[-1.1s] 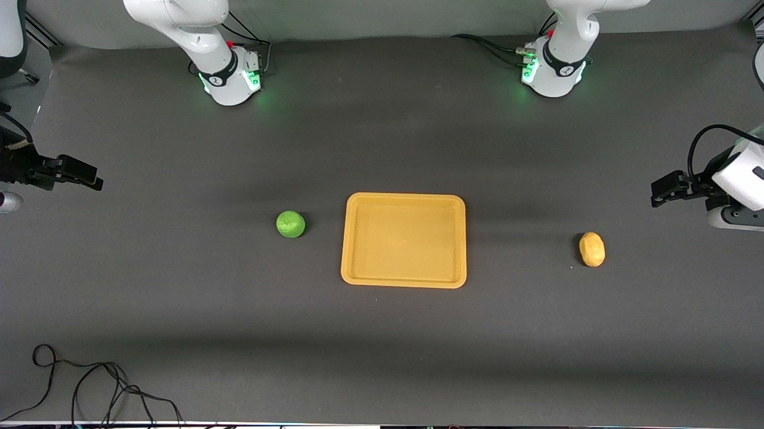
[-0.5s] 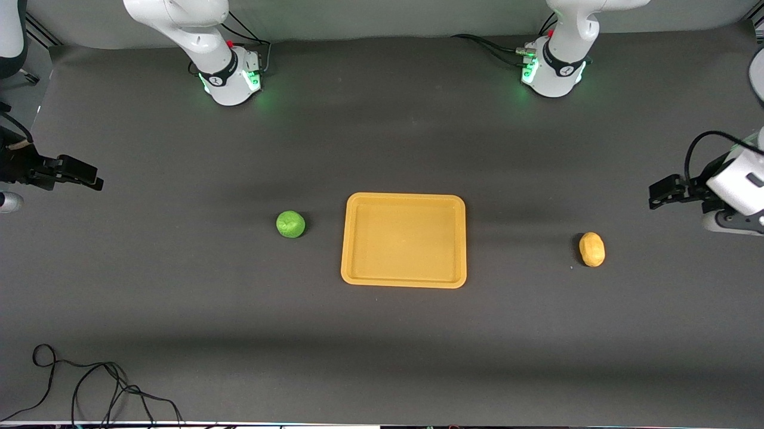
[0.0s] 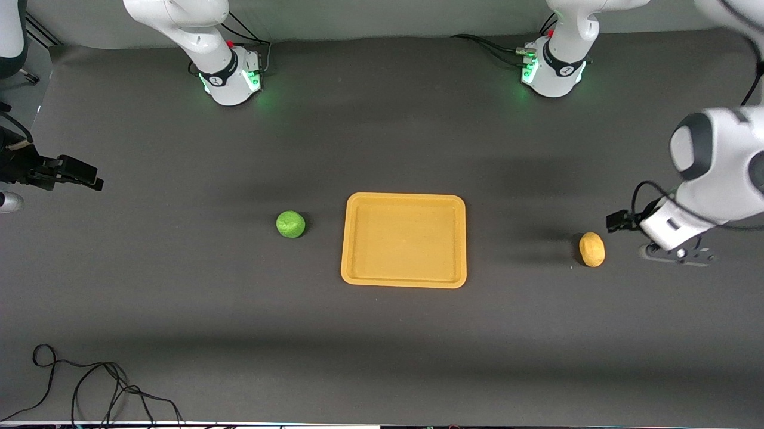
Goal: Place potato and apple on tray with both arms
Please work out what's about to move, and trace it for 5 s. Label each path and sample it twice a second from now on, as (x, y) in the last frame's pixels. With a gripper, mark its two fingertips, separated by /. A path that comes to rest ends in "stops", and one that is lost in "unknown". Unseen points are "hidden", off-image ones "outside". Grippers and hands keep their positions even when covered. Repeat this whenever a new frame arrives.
yellow potato: (592, 249) (592, 249) (592, 249) (576, 247) (478, 231) hidden hidden hidden hidden hidden (448, 235)
robot's left gripper: (611, 229)/(651, 233) (582, 251)/(615, 255) (584, 254)/(604, 256) (571, 257)/(592, 257) (460, 239)/(481, 236) (437, 235)/(456, 233) (432, 236)/(452, 234) (439, 239)/(459, 238) (436, 242)/(464, 240) (487, 253)/(526, 245) (581, 215)/(625, 211)
robot's right gripper: (55, 186)/(100, 186) (55, 186)/(100, 186) (55, 187)/(100, 187) (55, 187)/(99, 187) (56, 187)/(100, 187) (123, 178)/(168, 179) (202, 155)/(245, 153) (238, 175)/(274, 173) (259, 199)/(291, 199) (280, 213)/(310, 213) (273, 221)/(303, 221)

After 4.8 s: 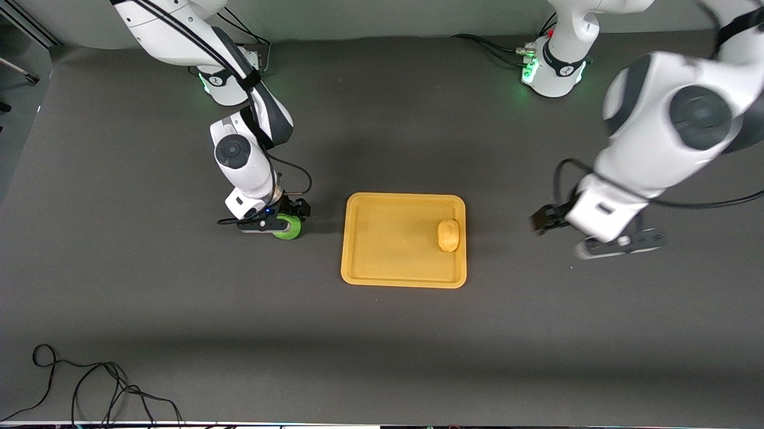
green apple: (286, 226) (291, 228) (289, 233) (274, 232) (304, 221) (372, 219) (403, 233) (401, 249) stops
robot's left gripper: (541, 231)/(584, 225) (608, 201)/(654, 200) (622, 204)/(668, 204) (632, 206)/(679, 209) (640, 201)/(688, 204) stops
robot's right gripper: (272, 219)/(302, 219) (274, 223)/(303, 223) (279, 229)/(301, 229) (263, 228)/(288, 229) (266, 218)/(296, 217) (375, 200)/(404, 201) (389, 236)/(414, 236) (384, 246)/(408, 247) (385, 249)/(415, 249) (344, 217)/(384, 221) (206, 198)/(255, 198)

